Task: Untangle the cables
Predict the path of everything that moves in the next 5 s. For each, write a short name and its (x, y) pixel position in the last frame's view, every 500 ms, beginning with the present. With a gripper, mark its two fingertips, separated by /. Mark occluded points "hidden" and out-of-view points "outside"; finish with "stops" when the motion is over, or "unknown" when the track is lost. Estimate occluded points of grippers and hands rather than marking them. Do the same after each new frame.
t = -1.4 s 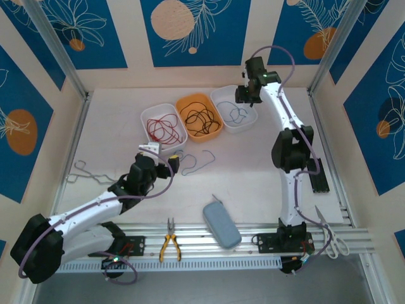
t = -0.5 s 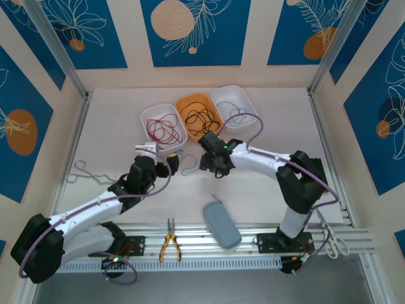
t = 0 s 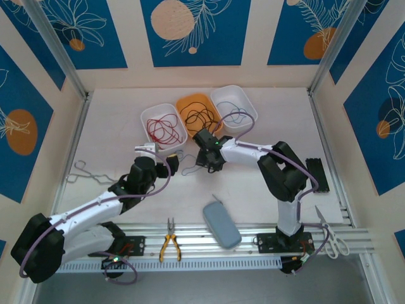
blue cable: (194, 161) (205, 167) (216, 173) (222, 175) (226, 177) (227, 176) (226, 170) (228, 155) (233, 140) (232, 133) (229, 130)
robot's left gripper: (151, 156)/(173, 156) (151, 161)/(172, 159) (173, 159)/(187, 159) (190, 167)/(200, 169) (196, 171)/(207, 175) (197, 171)/(208, 175) (198, 168)/(208, 173) (194, 158)/(207, 162) (193, 156)/(206, 159) (203, 152)/(215, 156) (205, 157)/(218, 161)
robot's right gripper: (203, 162)/(213, 165) (219, 166)/(219, 166) (241, 164)/(241, 164) (246, 168)/(246, 168) (245, 168)/(245, 168) (243, 166)/(243, 166) (242, 160)/(242, 160) (240, 137)/(240, 137) (241, 118)/(242, 118) (239, 107)/(239, 107) (235, 103)/(235, 103)

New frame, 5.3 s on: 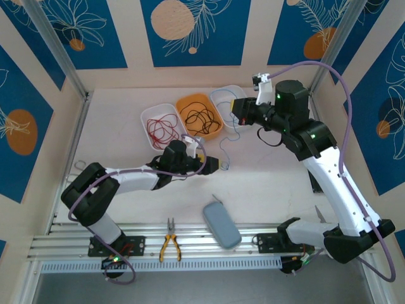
blue cable: (228, 129) (225, 126) (223, 125) (220, 125) (223, 119) (230, 123) (236, 128) (242, 132) (253, 137) (282, 140) (301, 142)
robot's left gripper: (207, 158)/(219, 161) (212, 162)/(223, 164) (212, 162)/(221, 163) (213, 161)/(221, 161) (210, 160)/(211, 159) (195, 158)/(195, 157) (193, 148)/(194, 148) (178, 149)/(179, 149) (159, 150)/(162, 151) (146, 154)/(148, 154) (140, 156)/(142, 156)
robot's right gripper: (233, 102)/(233, 102) (227, 100)/(228, 100) (226, 97)/(226, 97) (222, 97)/(222, 97) (231, 93)/(232, 93) (248, 95)/(249, 95) (271, 110)/(271, 110) (309, 115)/(309, 115) (318, 120)/(318, 120) (313, 119)/(313, 119) (312, 113)/(312, 113)

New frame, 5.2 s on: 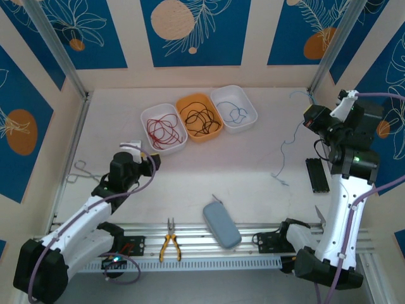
blue cable: (291, 139) (272, 134) (271, 134) (264, 130) (266, 133) (263, 134) (263, 134) (264, 135) (266, 136) (261, 134) (250, 126)
robot's left gripper: (143, 154)/(156, 154) (182, 149)/(197, 164) (225, 152)/(233, 169) (237, 160)/(240, 171) (238, 165)/(241, 174) (239, 172)/(239, 181) (237, 175)/(237, 181) (238, 174)/(238, 174) (215, 152)/(216, 152) (180, 128)/(180, 128) (166, 103)/(167, 103)
robot's right gripper: (310, 109)/(310, 110) (296, 100)/(296, 100) (287, 93)/(287, 93) (283, 92)/(283, 92) (281, 93)/(281, 93) (280, 92)/(280, 92) (280, 92)/(280, 92) (280, 91)/(280, 91) (308, 108)/(308, 108) (336, 137)/(336, 137) (318, 131)/(318, 131)

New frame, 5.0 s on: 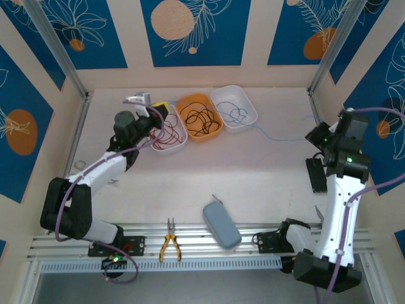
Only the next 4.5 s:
blue cable: (250, 126) (242, 114) (235, 102) (235, 109) (236, 113) stops
robot's left gripper: (166, 104)/(166, 104) (206, 87)/(206, 87) (227, 88)/(227, 88) (229, 96)/(231, 97) (217, 97)/(229, 100) (180, 92)/(201, 99) (113, 148)/(138, 147) (112, 154)/(134, 154) (120, 147)/(141, 148) (123, 142)/(143, 145)
robot's right gripper: (319, 132)/(319, 132) (265, 98)/(265, 98) (243, 79)/(243, 79) (239, 90)/(239, 90) (240, 97)/(247, 97) (250, 97)/(266, 99) (265, 141)/(288, 146) (264, 144)/(285, 147) (261, 139)/(282, 140) (258, 142)/(278, 143)

